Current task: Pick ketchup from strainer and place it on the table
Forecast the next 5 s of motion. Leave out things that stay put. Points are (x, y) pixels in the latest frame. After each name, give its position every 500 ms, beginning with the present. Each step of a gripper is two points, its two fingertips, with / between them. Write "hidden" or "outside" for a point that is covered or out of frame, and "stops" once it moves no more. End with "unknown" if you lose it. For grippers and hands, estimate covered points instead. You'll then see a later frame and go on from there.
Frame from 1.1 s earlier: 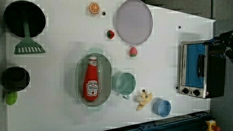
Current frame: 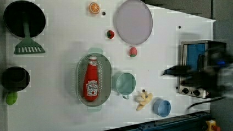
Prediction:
red ketchup bottle: (91, 79) (91, 79) (91, 79) (91, 79) (91, 79) (91, 79) (95, 79) (101, 79) (121, 67) (147, 53) (181, 42)
black robot gripper: (161, 75)/(175, 78) (116, 100)/(129, 102) (97, 98)/(111, 99) (91, 96)/(104, 96) (85, 92)/(99, 93) (83, 88)/(98, 89) (86, 87)/(101, 88) (91, 86)/(107, 89) (111, 73)/(126, 77) (137, 57)/(152, 62) (172, 45)/(185, 50)

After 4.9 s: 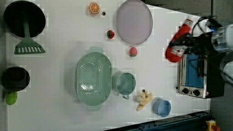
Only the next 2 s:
red ketchup bottle: (179, 41) (188, 46) (170, 55) (159, 57) (152, 59)
black robot gripper: (170, 44)/(183, 49) (179, 49)/(191, 53) (162, 57)/(174, 61) (160, 57)/(171, 62) (159, 56)/(170, 63)

